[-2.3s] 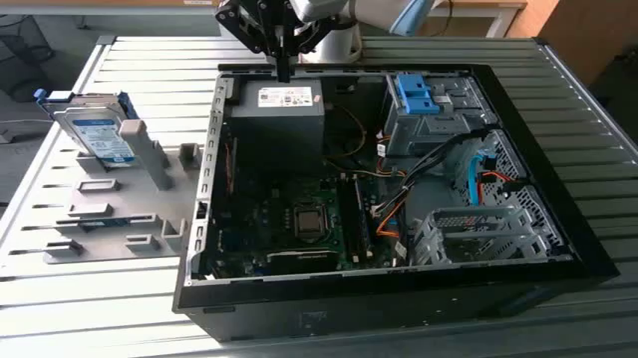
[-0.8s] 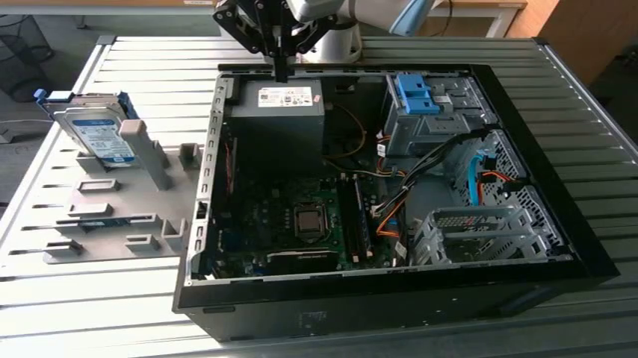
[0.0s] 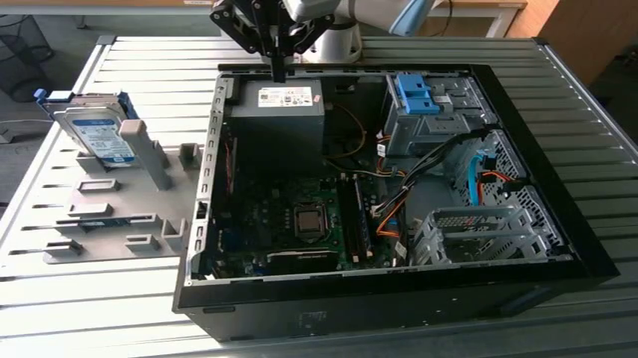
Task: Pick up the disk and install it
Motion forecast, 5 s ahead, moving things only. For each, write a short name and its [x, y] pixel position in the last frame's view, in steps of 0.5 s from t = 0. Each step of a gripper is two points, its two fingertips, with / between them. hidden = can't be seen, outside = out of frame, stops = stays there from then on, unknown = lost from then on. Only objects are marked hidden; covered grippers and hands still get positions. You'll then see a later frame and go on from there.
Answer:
gripper: [287, 80]/[286, 80] [285, 80]/[285, 80] [283, 80]/[282, 80] [281, 80]/[280, 80] [279, 80]/[278, 80] [277, 80]/[277, 80] [276, 80]/[276, 80] stops

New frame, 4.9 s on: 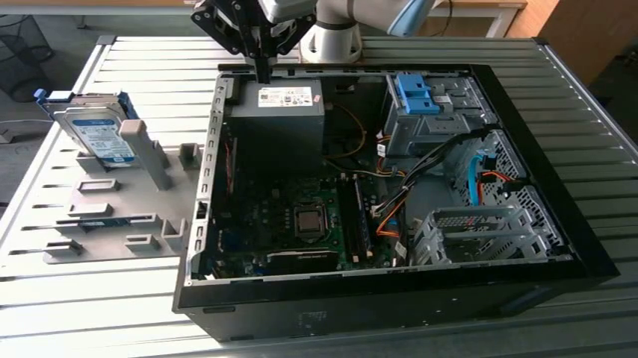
gripper: [272, 81]/[271, 81] [271, 81]/[270, 81] [269, 81]/[269, 81] [268, 81]/[267, 81] [266, 81]/[266, 81] [265, 81]/[264, 81] [263, 82]/[263, 82] [261, 82]/[260, 82] [259, 82]/[258, 82] stops

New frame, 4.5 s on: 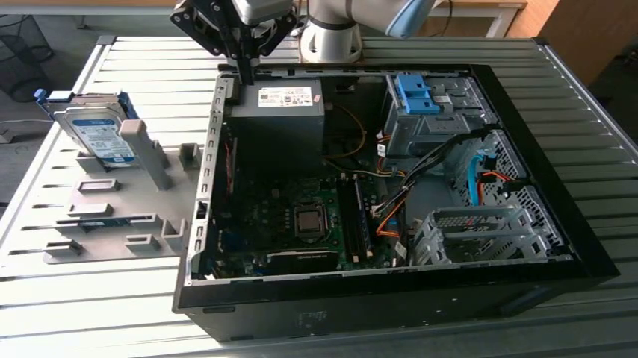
gripper: [256, 82]/[256, 82] [254, 82]/[253, 82] [252, 83]/[251, 83] [250, 83]/[249, 83] [247, 83]/[246, 83] [244, 83]/[243, 83] [242, 83]/[241, 83] [240, 84]/[239, 84] [238, 84]/[237, 84] [234, 85]/[233, 85] [231, 85]/[230, 85]

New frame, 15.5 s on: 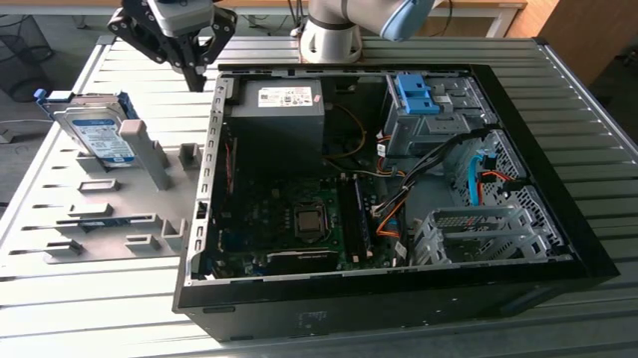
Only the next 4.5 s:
gripper: [206, 90]/[206, 90] [203, 90]/[203, 90] [201, 90]/[200, 90] [196, 91]/[195, 91] [191, 91]/[190, 91] [186, 92]/[186, 92] [181, 92]/[181, 92] [176, 92]/[175, 92] [170, 90]/[170, 90] [159, 87]/[159, 87]

